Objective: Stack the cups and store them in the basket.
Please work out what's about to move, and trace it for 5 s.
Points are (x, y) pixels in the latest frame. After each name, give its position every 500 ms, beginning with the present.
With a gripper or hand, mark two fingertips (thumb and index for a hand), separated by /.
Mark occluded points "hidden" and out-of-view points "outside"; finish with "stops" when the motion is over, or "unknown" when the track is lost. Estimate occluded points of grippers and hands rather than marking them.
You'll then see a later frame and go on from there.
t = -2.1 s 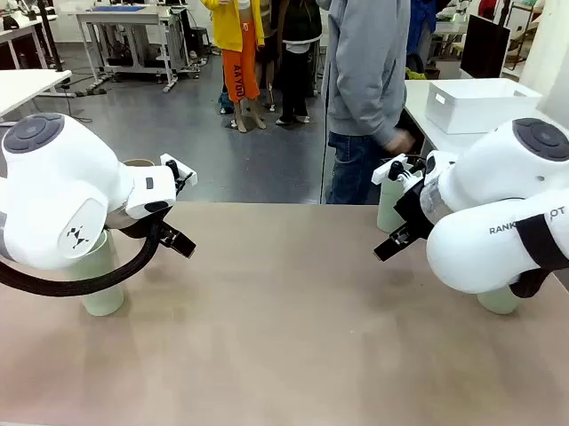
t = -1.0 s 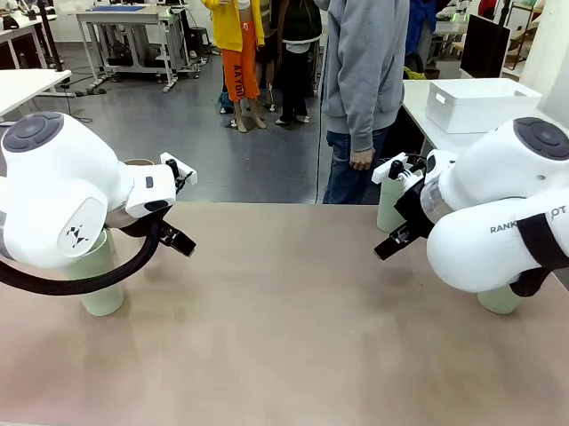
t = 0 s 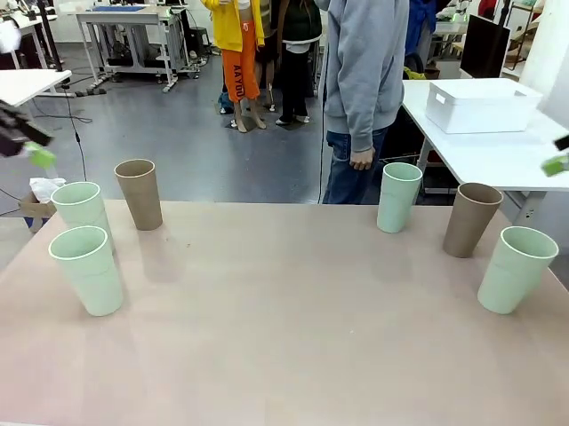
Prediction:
hand on the left: (371, 165)/(365, 169) (371, 165)/(365, 169) (370, 165)/(365, 169) (370, 165)/(365, 169) (370, 165)/(365, 169) (370, 163)/(365, 167) (344, 159)/(338, 163) (302, 171)/(296, 174) (260, 193)/(253, 195) (245, 192)/(239, 195) (245, 191)/(239, 194)
hand on the right: outside outside outside outside outside outside outside outside (357, 175)/(361, 175) (344, 185)/(349, 186) (341, 193)/(347, 194)
robot's left gripper: (59, 164)/(58, 143) outside outside stops
robot's right gripper: (551, 149)/(537, 170) outside outside outside outside stops

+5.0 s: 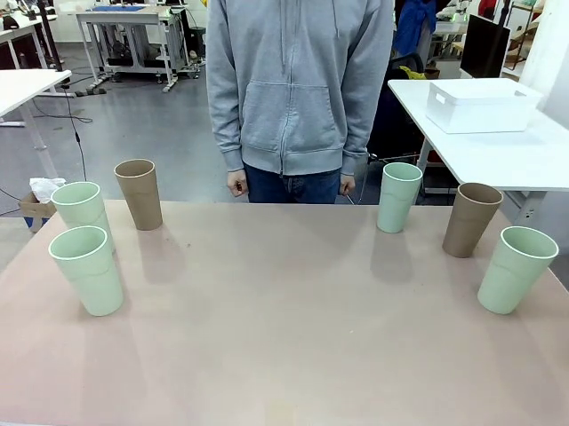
hand on the right: (341, 193)/(347, 194) (341, 189)/(347, 191) (355, 191)/(358, 192) (347, 192)/(351, 193) (342, 197)/(347, 198) stops
robot's left gripper: outside outside outside outside outside (3, 199)/(23, 176) (23, 211)/(40, 187) (29, 222)/(48, 200) (30, 218)/(47, 196) (41, 218)/(56, 198) (53, 223)/(67, 202)
robot's right gripper: outside outside outside outside outside outside (557, 240)/outside (551, 247)/outside (547, 247)/outside (534, 254)/(556, 279) (530, 255)/(553, 281)

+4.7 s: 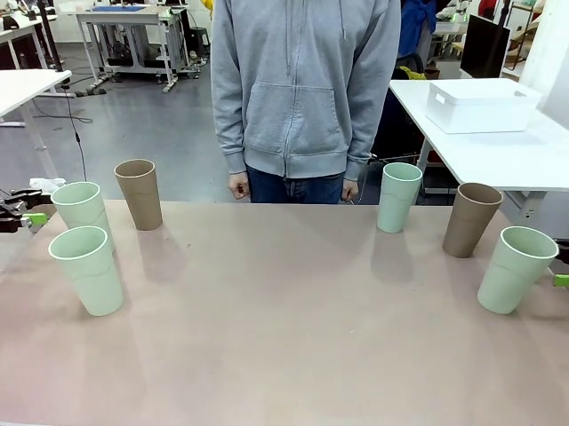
robot's left gripper: (47, 220)/(61, 200) (55, 224)/(69, 204) (61, 228)/(76, 208) (63, 234)/(81, 214) (70, 237)/(88, 217) (75, 238)/(93, 218) (81, 238)/(98, 218) (90, 239)/(106, 219) (96, 240)/(112, 220) (96, 239)/(112, 219) (102, 234)/(113, 220)
robot's right gripper: (531, 255)/(554, 281) (529, 256)/(553, 281) (526, 258)/(550, 283) (520, 259)/(546, 284) (511, 261)/(536, 286) (500, 266)/(524, 291) (491, 269)/(515, 294) (480, 271)/(502, 296) (479, 270)/(501, 295) (480, 267)/(504, 293) (481, 268)/(501, 290)

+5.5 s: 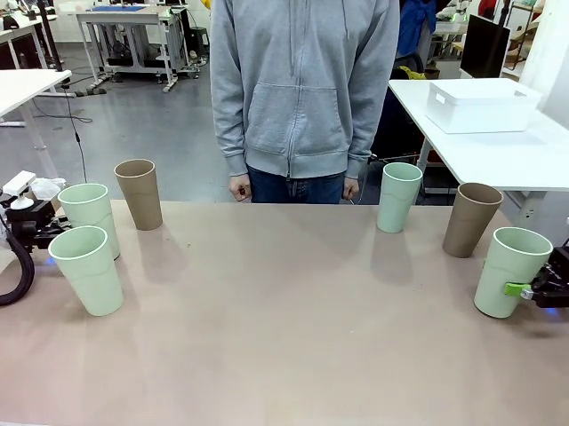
light green cup: (92, 221) (92, 221) (76, 200) (46, 151) (45, 140) (68, 169) (81, 183) (110, 199) (127, 206) (128, 207) (132, 209)
light green cup: (510, 272) (510, 272) (517, 256) (524, 222) (516, 199) (507, 190) (503, 189) (478, 196) (451, 203) (442, 208) (449, 201)
robot's left gripper: (98, 236)/(112, 219) (98, 237)/(112, 219) (91, 226)/(106, 209) (50, 163)/(72, 147) (49, 139)/(69, 122) (83, 204)/(109, 178) (81, 203)/(106, 177) (131, 221)/(154, 195) (137, 226)/(159, 199) (139, 227)/(160, 200) (142, 227)/(161, 201)
robot's right gripper: (482, 268)/(502, 289) (482, 268)/(502, 290) (484, 259)/(503, 281) (502, 213)/(519, 235) (482, 191)/(493, 212) (475, 188)/(487, 208) (475, 190)/(487, 209) (445, 190)/(458, 209) (422, 201)/(431, 219) (416, 204)/(424, 223) (421, 198)/(430, 218)

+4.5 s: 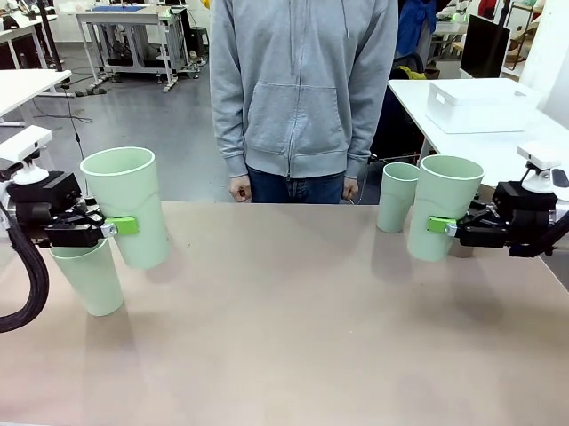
light green cup: (397, 197) (397, 197) (397, 197) (397, 197) (397, 197) (397, 197) (397, 197) (409, 183) (438, 146) (467, 110) (468, 128)
brown cup: hidden hidden hidden hidden hidden hidden hidden hidden hidden (109, 64) (115, 113)
hand on the left: (250, 196)/(243, 199) (250, 197)/(243, 200) (249, 197)/(242, 200) (249, 197)/(242, 200) (201, 179)/(188, 174) (153, 161)/(134, 148) (159, 175)/(130, 167) (161, 164)/(118, 157) (156, 115)/(95, 107) (150, 66)/(72, 57) (156, 88)/(67, 84)
hand on the right: (343, 198)/(349, 200) (344, 199)/(349, 201) (344, 199)/(349, 201) (344, 199)/(349, 201) (366, 190)/(378, 193) (388, 182)/(406, 185) (380, 176)/(406, 183) (386, 158)/(421, 161) (409, 121)/(456, 107) (433, 84)/(492, 53) (435, 95)/(498, 73)

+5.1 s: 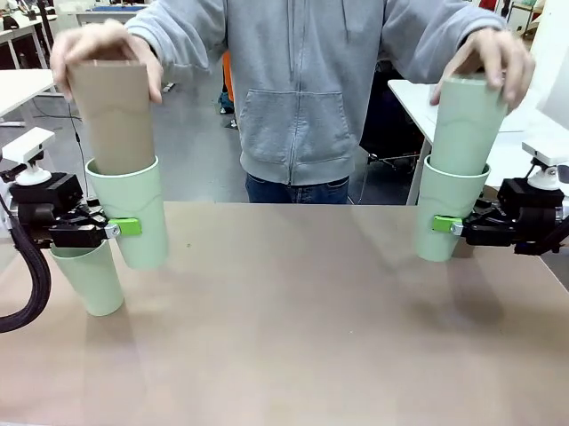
light green cup: (90, 270) (90, 270) (90, 270) (90, 270) (92, 266) (113, 227) (148, 135) (130, 108) (112, 80) (103, 80) (110, 120)
light green cup: (464, 138) (456, 175) stops
brown cup: (116, 130) (123, 178) stops
brown cup: (470, 219) (470, 219) (470, 219) (470, 219) (470, 214) (472, 158) (491, 28) (489, 49) (486, 71) (481, 96) (471, 127)
hand on the left: (158, 102)/(68, 99) (162, 147)/(65, 146) (160, 59)/(138, 62) (127, 211)/(85, 209) (122, 229)/(81, 225) (137, 193)/(96, 191) (170, 105)/(113, 106) (159, 78)/(89, 79) (149, 50)/(64, 52) (145, 49)/(50, 49) (151, 87)/(53, 82)
hand on the right: (433, 103)/(495, 87) (424, 141)/(484, 141) (511, 57)/(530, 62) (476, 183)/(521, 178) (457, 185)/(490, 191) (462, 132)/(497, 139) (474, 3)/(521, 3) (465, 16)/(528, 16) (457, 30)/(535, 29) (448, 52)/(536, 42) (439, 87)/(528, 55)

